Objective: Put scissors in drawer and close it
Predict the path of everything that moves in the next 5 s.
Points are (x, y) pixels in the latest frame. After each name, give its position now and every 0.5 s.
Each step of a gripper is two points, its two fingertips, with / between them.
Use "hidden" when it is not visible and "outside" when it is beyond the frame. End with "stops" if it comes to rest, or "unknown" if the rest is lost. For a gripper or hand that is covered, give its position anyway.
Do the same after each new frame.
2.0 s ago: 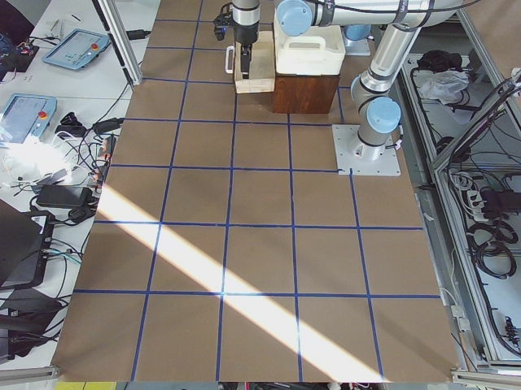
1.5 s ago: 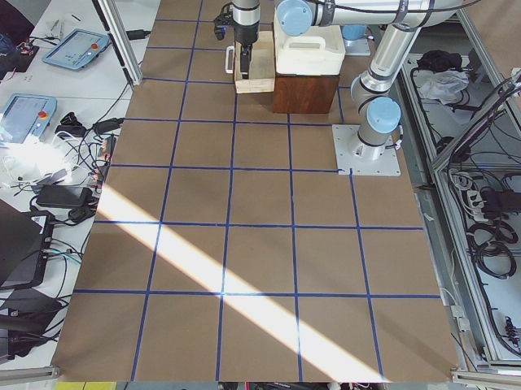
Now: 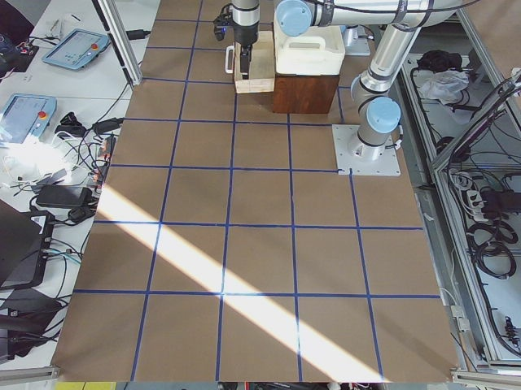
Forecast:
robot's right gripper: outside (256, 5)/(241, 5) (254, 7)/(239, 7) (252, 9)/(242, 9) (249, 9)/(244, 10) (248, 7)/(243, 7) outside outside outside (236, 4)/(229, 3) (246, 26)/(238, 25)

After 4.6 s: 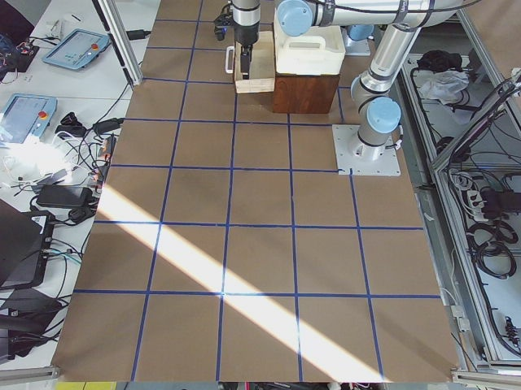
robot's right gripper: (239, 11)/(232, 10) (247, 30)/(240, 29) (250, 45)/(243, 44) (253, 55)/(246, 54) (255, 59)/(248, 59) (256, 62)/(249, 62) (256, 64)/(249, 64) (256, 65)/(249, 65) (256, 66)/(249, 65) (261, 63)/(242, 61) (260, 51)/(240, 49)

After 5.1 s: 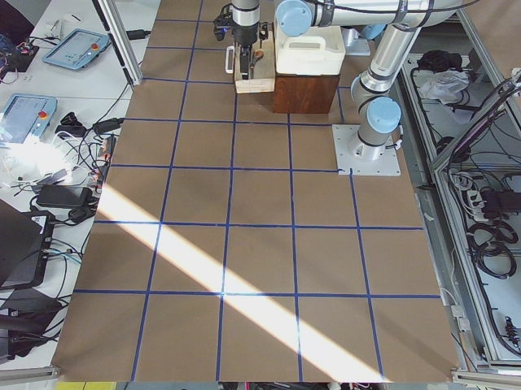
robot's left gripper: (246, 80)/(248, 63) (245, 80)/(247, 63) (244, 84)/(246, 67) (234, 87)/(236, 71) (222, 83)/(224, 66) (211, 73)/(212, 58) (209, 76)/(210, 62) (215, 77)/(215, 63) (224, 79)/(225, 66) (230, 76)/(230, 63) (235, 74)/(234, 61)
robot's right gripper: (260, 49)/(240, 47) (253, 32)/(234, 28) (249, 17)/(234, 8) outside outside outside outside stops

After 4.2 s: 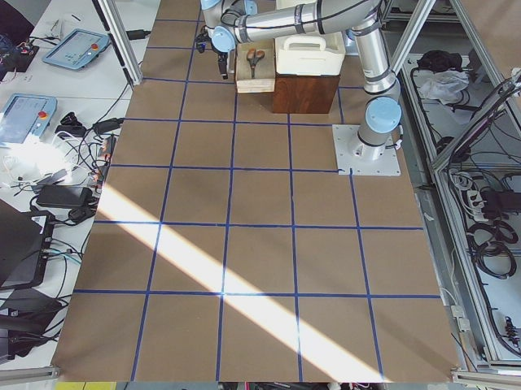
orange-handled scissors: (255, 61) (258, 60) (261, 60) (263, 59) (264, 59) (265, 59) hidden hidden hidden hidden hidden
wooden drawer with white handle: (255, 62) (259, 61) (263, 61) (265, 61) (266, 61) (270, 61) (275, 61) (281, 60) (285, 60) stops
robot's left gripper: (226, 79)/(226, 66) (233, 75)/(232, 62) (237, 73)/(236, 60) (236, 73)/(235, 61) (238, 74)/(236, 62) (242, 75)/(240, 63) (249, 76)/(247, 65) (256, 75)/(254, 64) (261, 74)/(259, 65) (264, 75)/(262, 65) (266, 74)/(264, 64)

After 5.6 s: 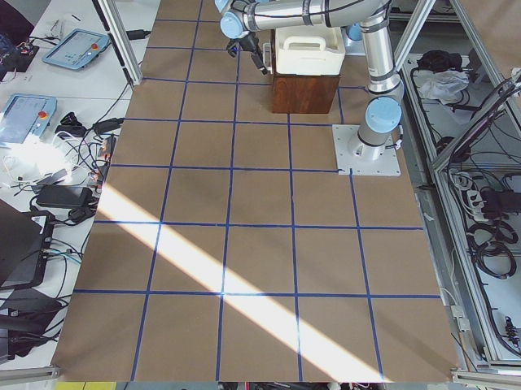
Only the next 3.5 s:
robot's left gripper: (266, 74)/(265, 64) (263, 73)/(261, 63) (233, 71)/(231, 57) (215, 71)/(213, 55) (214, 74)/(211, 57) (231, 74)/(230, 57) (244, 71)/(242, 54) (245, 73)/(243, 55)

